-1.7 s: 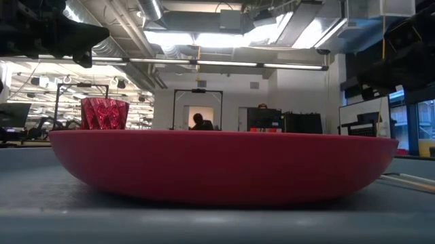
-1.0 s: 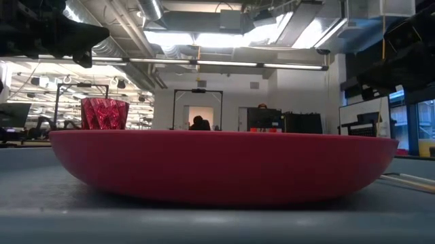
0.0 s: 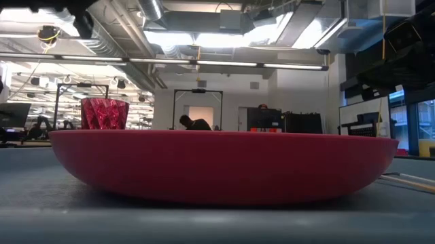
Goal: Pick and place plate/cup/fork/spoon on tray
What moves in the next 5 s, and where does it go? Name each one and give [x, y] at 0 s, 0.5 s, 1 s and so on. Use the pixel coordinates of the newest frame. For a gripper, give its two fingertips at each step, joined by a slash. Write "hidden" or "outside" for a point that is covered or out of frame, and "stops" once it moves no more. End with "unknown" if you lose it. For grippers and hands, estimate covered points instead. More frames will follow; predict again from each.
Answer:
robot's left gripper: outside [148, 22]/[148, 22] [141, 50]/[141, 50] [141, 53]/[141, 52] [139, 59]/[140, 57] [127, 77]/[129, 76] [118, 90]/[120, 89] [111, 98]/[112, 98] [112, 96]/[113, 97] [112, 90]/[115, 92] [117, 79]/[122, 79]

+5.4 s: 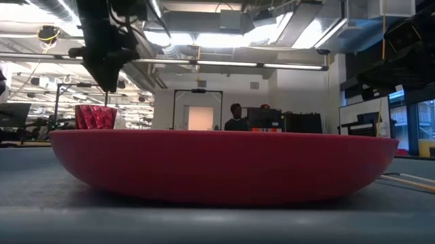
red faceted translucent cup: [96, 131] [96, 131] [96, 131] [101, 115] [105, 87] [85, 101] [89, 113] [93, 115] stops
robot's left gripper: [108, 88]/[113, 89] [107, 105]/[112, 108] [106, 109]/[110, 112] [107, 107]/[107, 107] [125, 60]/[125, 60] [104, 61]/[104, 61] [102, 86]/[103, 86] [106, 84]/[107, 83] [108, 84]/[110, 82] [120, 67]/[123, 63] [141, 18]/[138, 9]

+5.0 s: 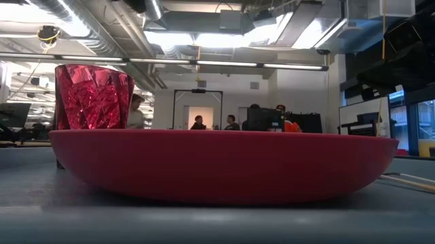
robot's left gripper: [141, 18]/[138, 9] outside outside outside [97, 19]/[87, 11] [101, 37]/[93, 30] [103, 55]/[95, 49] [97, 65]/[89, 60] [105, 62]/[98, 59] [109, 65]/[102, 62] [109, 65]/[103, 62]

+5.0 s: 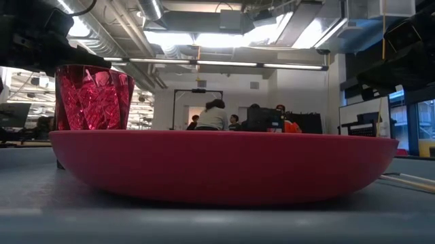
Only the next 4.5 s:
robot's right gripper: [355, 77]/[350, 80] [355, 72]/[349, 75] [348, 55]/[343, 59] stops

